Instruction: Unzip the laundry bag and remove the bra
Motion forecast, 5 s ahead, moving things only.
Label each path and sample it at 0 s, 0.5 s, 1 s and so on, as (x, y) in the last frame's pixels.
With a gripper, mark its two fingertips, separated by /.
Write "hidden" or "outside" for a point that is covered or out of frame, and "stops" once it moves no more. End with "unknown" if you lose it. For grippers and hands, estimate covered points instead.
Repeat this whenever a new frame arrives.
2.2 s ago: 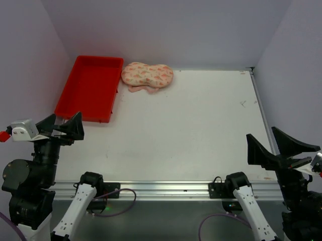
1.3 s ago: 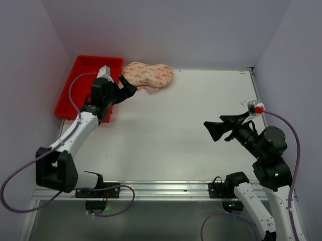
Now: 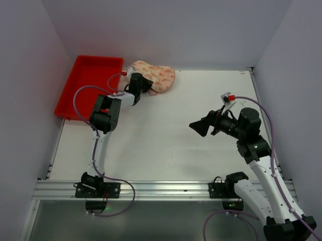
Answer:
peach floral mesh laundry bag: (152, 77) (170, 115) (166, 118) (163, 118) (161, 118) (159, 131) (155, 146) (154, 142) (153, 131) (152, 127) (152, 126)
robot's left gripper: (152, 83)/(152, 83) (160, 114)/(166, 114) (143, 123)/(156, 122) (134, 122)/(147, 118) (144, 94)/(159, 92) (169, 100)/(182, 106) (153, 109)/(170, 115) (134, 145)/(149, 143) (152, 105)/(166, 109) (140, 120)/(155, 118) (146, 143)/(156, 136)
robot's right gripper: (190, 124)/(201, 119) (195, 125)/(207, 120) (188, 128)/(199, 129) (157, 144)/(168, 143) (169, 124)/(182, 124) (188, 131)/(201, 132) (188, 133)/(202, 135) (172, 139)/(184, 140) (166, 146)/(174, 146) (168, 140)/(180, 139) (175, 140)/(188, 139)

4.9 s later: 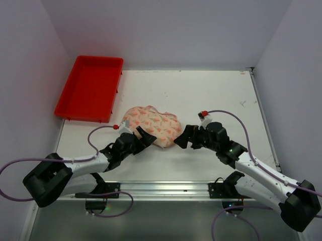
peach floral mesh laundry bag: (152, 126) (152, 126) (153, 122) (152, 122) (152, 122) (151, 122) (159, 123) (173, 120) (174, 119) (174, 117) (174, 121)
robot's left gripper: (145, 144)/(156, 137) (154, 137)/(156, 136) (158, 128)/(158, 128) (158, 128)/(158, 128) (158, 128)/(158, 128) (157, 128)/(157, 128) (154, 128)/(154, 128) (148, 119)/(160, 116) (152, 136)/(158, 132) (154, 125)/(154, 125) (143, 122)/(154, 119)
robot's right gripper: (174, 140)/(187, 139) (174, 140)/(187, 138) (168, 148)/(177, 144) (166, 141)/(172, 138) (165, 139)/(169, 138) (167, 138)/(168, 138) (178, 138)/(178, 138) (162, 146)/(162, 146) (158, 144)/(158, 144) (170, 141)/(170, 141) (165, 145)/(165, 145)

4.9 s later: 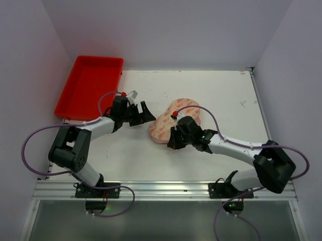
peach floral mesh laundry bag: (175, 121) (172, 121) (172, 120) (173, 127) (168, 128) (167, 126) (165, 117) (167, 120) (165, 119) (163, 118) (160, 124)
robot's left gripper: (144, 122)/(155, 119) (144, 139)/(154, 133) (153, 132)/(153, 132) (140, 122)/(150, 119) (146, 137)/(157, 131) (156, 127)/(156, 127) (153, 114)/(153, 114) (142, 123)/(154, 119) (148, 133)/(153, 131) (149, 128)/(149, 128) (142, 144)/(148, 142)
robot's right gripper: (168, 145)/(168, 145) (156, 140)/(156, 140) (162, 141)/(162, 141) (174, 140)/(174, 140) (159, 139)/(159, 139) (160, 139)/(160, 139) (180, 143)/(180, 143) (156, 146)/(156, 146) (151, 141)/(151, 141) (174, 143)/(174, 143) (176, 146)/(179, 146)

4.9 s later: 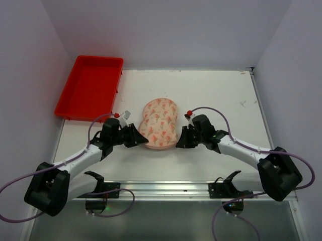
peach floral mesh laundry bag: (159, 124) (160, 127) (160, 127) (159, 127) (163, 126) (173, 128) (176, 130) stops
robot's left gripper: (145, 141)/(148, 140) (135, 129)/(147, 125) (142, 126)/(150, 123) (148, 121)/(148, 121) (164, 110)/(166, 110) (193, 117)/(207, 119) (177, 107)/(192, 107) (148, 116)/(159, 115) (151, 121)/(158, 120) (148, 121)/(156, 121) (153, 120)/(153, 120)
robot's right gripper: (176, 146)/(177, 145) (176, 143)/(190, 140) (179, 137)/(193, 134) (179, 137)/(193, 134) (183, 135)/(196, 132) (206, 130)/(222, 128) (209, 127)/(226, 126) (184, 125)/(200, 124) (178, 126)/(193, 125) (176, 126)/(191, 125) (176, 126)/(190, 125)

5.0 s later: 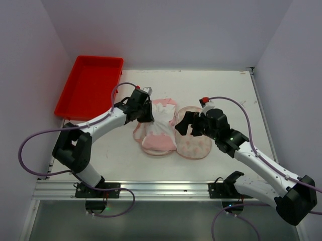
white bra: (160, 123) (156, 123) (148, 109) (97, 74) (97, 93) (100, 93) (97, 94) (95, 92) stops
robot's left gripper: (153, 120)/(153, 120) (156, 113)/(156, 113) (144, 88)/(144, 88) (92, 49)/(92, 49) (96, 76)/(96, 76) (100, 72)/(100, 72) (84, 87)/(98, 92) (107, 75)/(123, 73) (148, 121)/(160, 119) (151, 125)/(163, 123) (150, 124)/(162, 122)

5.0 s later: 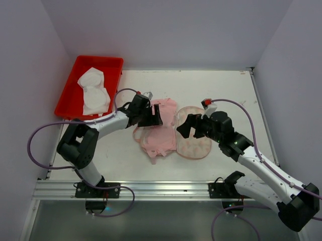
pink bra: (160, 129) (160, 129) (162, 129) (162, 123) (158, 108) (116, 81) (102, 90) (98, 94) (97, 94) (96, 93) (94, 92)
robot's left gripper: (150, 124)/(162, 123) (157, 125)/(162, 124) (158, 126)/(164, 126) (162, 121)/(162, 121) (153, 82)/(153, 82) (99, 37)/(99, 37) (91, 75)/(91, 75) (79, 80)/(79, 80) (74, 72)/(83, 76) (77, 63)/(96, 65) (105, 96)/(121, 95)
robot's right gripper: (178, 128)/(192, 125) (178, 129)/(192, 126) (178, 129)/(192, 126) (179, 128)/(194, 125) (187, 123)/(202, 120) (185, 123)/(200, 121) (181, 123)/(197, 120) (182, 121)/(199, 120) (187, 122)/(204, 124) (201, 124)/(215, 134) (198, 126)/(212, 135)

